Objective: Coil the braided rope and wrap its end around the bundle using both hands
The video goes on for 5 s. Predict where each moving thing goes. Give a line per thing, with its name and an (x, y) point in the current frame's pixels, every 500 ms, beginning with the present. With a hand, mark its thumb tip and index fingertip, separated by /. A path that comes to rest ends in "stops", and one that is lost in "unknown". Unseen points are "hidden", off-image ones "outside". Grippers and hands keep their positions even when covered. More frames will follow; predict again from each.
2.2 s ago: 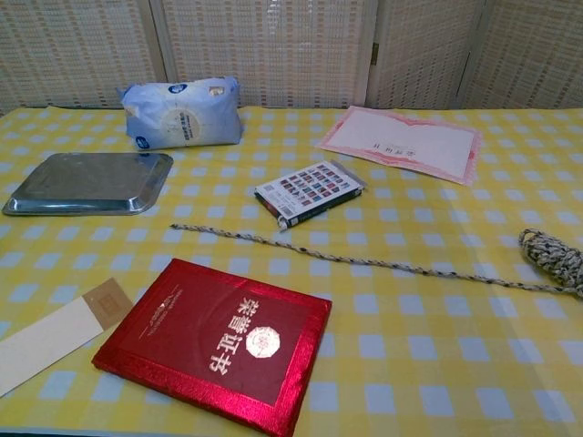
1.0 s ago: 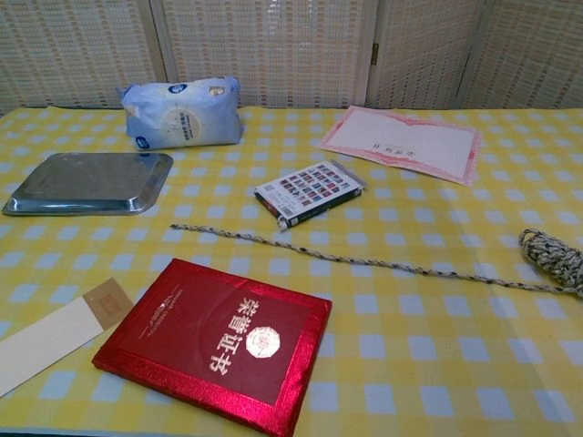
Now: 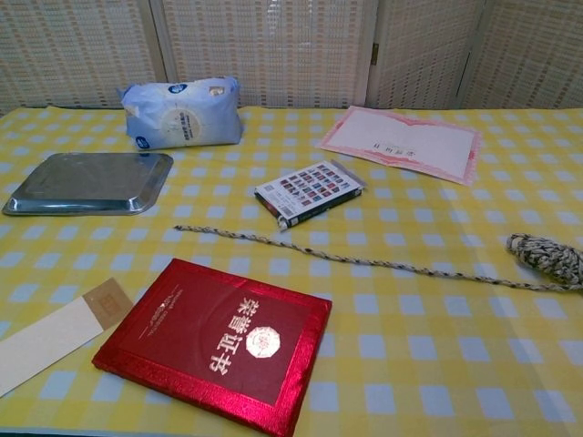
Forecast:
braided rope bundle: (474, 265) (475, 267) (473, 262) (466, 252) (457, 231) (450, 217) (447, 215) (450, 219) (452, 222) (452, 221) (452, 217)
left robot hand: outside outside outside outside outside (152, 210)/(170, 192) (198, 217)/(209, 205) (202, 226)/(209, 217) (201, 234)/(205, 227) (201, 229)/(204, 223) (200, 219)/(202, 214)
right robot hand: outside outside outside (572, 256)/(566, 228) (545, 221)/(532, 192) (522, 203)/(510, 174) (514, 201)/(501, 173) (516, 205)/(503, 177) (517, 209)/(505, 181) (518, 209)/(506, 181) (520, 203)/(508, 175)

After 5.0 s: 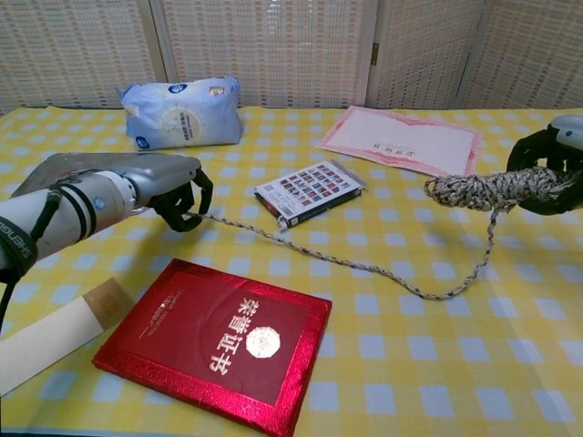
braided rope bundle: (452, 217) (410, 171) (333, 163) (281, 166) (244, 167) (245, 147) (271, 67) (305, 16) (326, 11) (338, 25) (300, 81)
left robot hand: (200, 219)/(202, 214) (177, 158)/(178, 151) (185, 99)/(185, 92) (210, 16)/(208, 9) outside outside (216, 24)/(225, 22) (196, 131)/(198, 123) (154, 180)/(155, 172) (152, 178)/(152, 171) (182, 96)/(180, 89)
right robot hand: (520, 203)/(508, 175) (455, 169)/(448, 138) (369, 169)/(359, 132) (306, 186)/(298, 150) (264, 189)/(260, 154) (260, 169)/(260, 134) (278, 90)/(290, 55) (309, 29)/(326, 0) (335, 1)/(355, 0) (338, 11)/(354, 0) (308, 87)/(324, 51)

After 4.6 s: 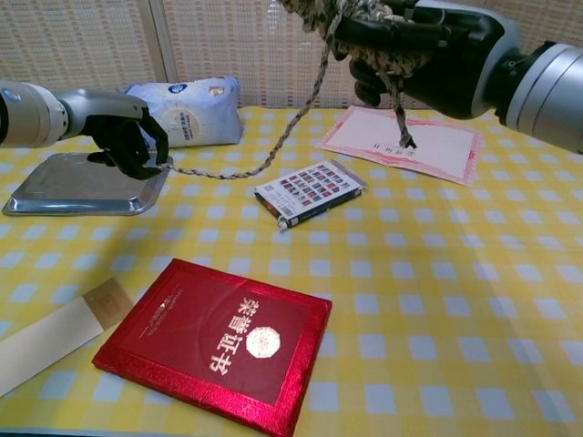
braided rope bundle: (337, 36) (290, 93) (248, 138) (235, 138) (270, 89) (289, 37) (251, 13) (200, 32) (185, 76) (187, 118) (193, 120)
left robot hand: (161, 169)/(161, 164) (187, 77)/(185, 70) (218, 15)/(216, 8) (253, 7)/(252, 1) (263, 48)/(265, 39) (227, 105)/(229, 97) (190, 131)/(190, 124) (158, 119)/(157, 112) (138, 84)/(139, 76) (142, 49)/(143, 42) (153, 32)/(155, 25)
right robot hand: (333, 29)/(351, 0) (302, 102)/(317, 64) (266, 158)/(280, 116) (244, 160)/(263, 123) (264, 105)/(294, 78) (276, 44)/(310, 25) (236, 15)/(276, 2) (206, 47)/(243, 22) (207, 101)/(235, 61) (206, 140)/(227, 97) (207, 139)/(231, 101)

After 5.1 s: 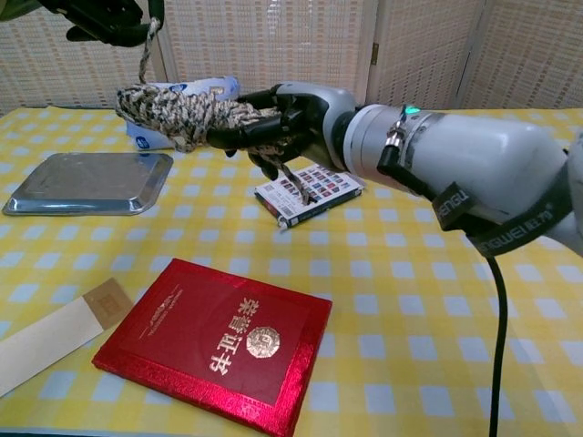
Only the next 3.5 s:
braided rope bundle: (195, 119) (182, 133) (220, 92) (223, 69) (225, 54) (263, 55) (304, 51) (331, 42)
left robot hand: (154, 29)/(157, 23) (189, 44)/(193, 36) (184, 75)/(187, 67) (160, 99)/(161, 92) (136, 126)/(168, 47) (56, 130)/(75, 50) (8, 133)/(20, 51) outside
right robot hand: (208, 137)/(233, 101) (189, 149)/(216, 113) (214, 106)/(247, 80) (220, 86)/(255, 61) (226, 74)/(261, 46) (267, 77)/(295, 39) (313, 74)/(333, 27) (344, 66)/(359, 15)

